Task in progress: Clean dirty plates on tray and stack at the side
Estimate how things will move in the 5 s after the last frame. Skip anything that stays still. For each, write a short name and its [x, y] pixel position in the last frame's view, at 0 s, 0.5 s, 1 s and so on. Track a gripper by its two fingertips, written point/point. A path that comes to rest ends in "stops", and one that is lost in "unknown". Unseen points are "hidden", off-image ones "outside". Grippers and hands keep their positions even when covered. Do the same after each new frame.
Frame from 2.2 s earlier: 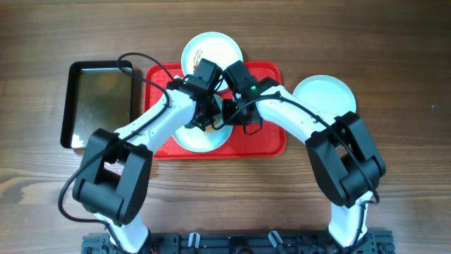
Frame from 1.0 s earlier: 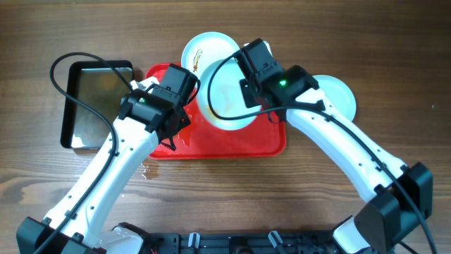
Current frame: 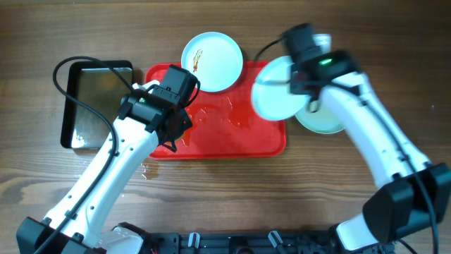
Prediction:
pale blue plate: [280, 88] [304, 97] [323, 104] stops
pale blue plate: [212, 61] [212, 61] [212, 65] [211, 82] [210, 98] [208, 107] stops
green and orange sponge: [177, 133] [177, 133] [177, 133] hidden hidden hidden hidden [211, 111] hidden [202, 107] hidden
robot's left gripper: [169, 128]/[169, 128] [169, 128]/[169, 128] [169, 128]/[169, 128] [169, 127]/[169, 127] [176, 115]/[176, 115] [208, 109]/[208, 109] [181, 119]/[181, 119] [208, 105]/[208, 105] [169, 107]/[169, 107] [192, 103]/[193, 103] [134, 99]/[134, 99]
robot's right gripper: [314, 81]/[314, 81] [346, 105]/[368, 120] [246, 57]/[268, 61] [234, 71]/[237, 73] [238, 111]/[238, 111] [237, 110]/[237, 110] [237, 110]/[237, 110] [236, 109]/[236, 109] [231, 109]/[232, 109] [233, 108]/[233, 108] [235, 110]/[236, 110]

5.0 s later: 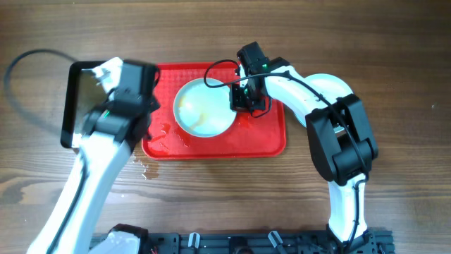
pale blue plate: [205, 107] [240, 88] [246, 65] [270, 84] [335, 91] [331, 96] [327, 101] [324, 104] stops
green and orange sponge: hidden hidden [166, 143] [166, 143] [166, 143] [147, 132] [127, 121] [111, 114] [106, 111] stops
robot's left gripper: [134, 99]/[134, 99] [159, 134]/[160, 134] [162, 136]/[162, 136] [162, 137]/[162, 137] [163, 135]/[163, 135] [164, 119]/[165, 119] [98, 105]/[101, 103] [110, 114]/[132, 87] [130, 119]/[159, 99] stops
robot's right gripper: [235, 110]/[236, 110] [279, 82]/[279, 82] [265, 49]/[266, 48] [301, 72]/[302, 72] [366, 100]/[367, 100] [286, 101]/[310, 112] [227, 136]/[253, 132] [247, 151]/[277, 142] [297, 176]/[332, 165] [323, 165]/[360, 164] [411, 145]/[434, 162]

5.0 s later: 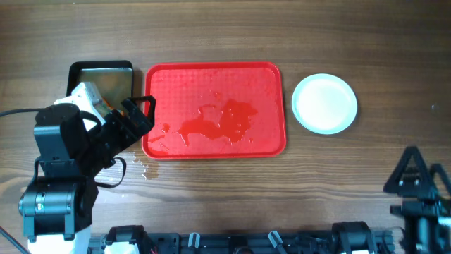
robot's right gripper: [411, 145]/[434, 162] [382, 154]/[355, 173] [388, 137]/[356, 149] [413, 127]/[371, 123] [403, 138]/[395, 121] [334, 125]/[364, 132] [315, 132]/[353, 126] [315, 131]/[353, 127] [350, 121]/[329, 133] [333, 124]/[357, 132] [322, 130]/[364, 126]

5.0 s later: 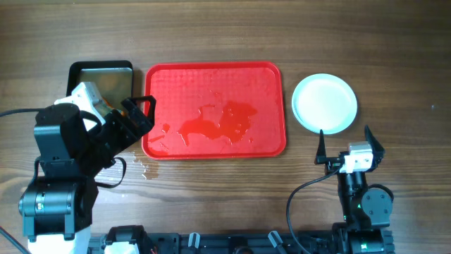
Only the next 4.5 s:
robot's left gripper: [130, 119]/[159, 99] [130, 119]/[159, 99] [130, 119]/[159, 99] [130, 151]/[157, 136] [131, 136]/[164, 136] [125, 134]/[161, 137] [120, 135]/[157, 136] stops

